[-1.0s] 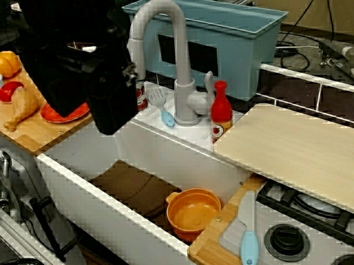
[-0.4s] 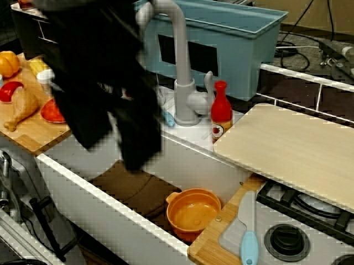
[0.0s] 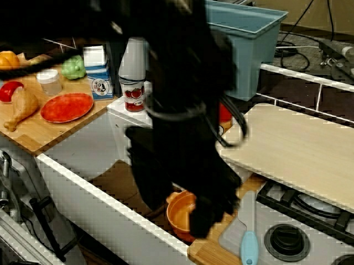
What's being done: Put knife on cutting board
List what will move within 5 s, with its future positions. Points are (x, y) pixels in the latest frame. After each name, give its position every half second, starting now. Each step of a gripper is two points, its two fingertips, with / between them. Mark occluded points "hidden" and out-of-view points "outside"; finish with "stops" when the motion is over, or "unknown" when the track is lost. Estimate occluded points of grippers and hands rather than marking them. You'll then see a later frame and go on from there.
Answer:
toy knife with blue handle: (248, 231) (248, 231) (248, 231) (248, 231) (248, 231) (248, 231) (248, 231) (248, 231) (248, 233) (243, 237) (238, 234)
black robot gripper: (155, 208)/(200, 236) (179, 225)/(223, 248) (203, 242)/(247, 260) (218, 238)/(262, 252) (221, 235)/(264, 246) (223, 242)/(266, 250) (226, 240)/(269, 246) (228, 241)/(270, 247) (235, 252)/(259, 257) (226, 254)/(249, 261) (221, 247)/(242, 256)

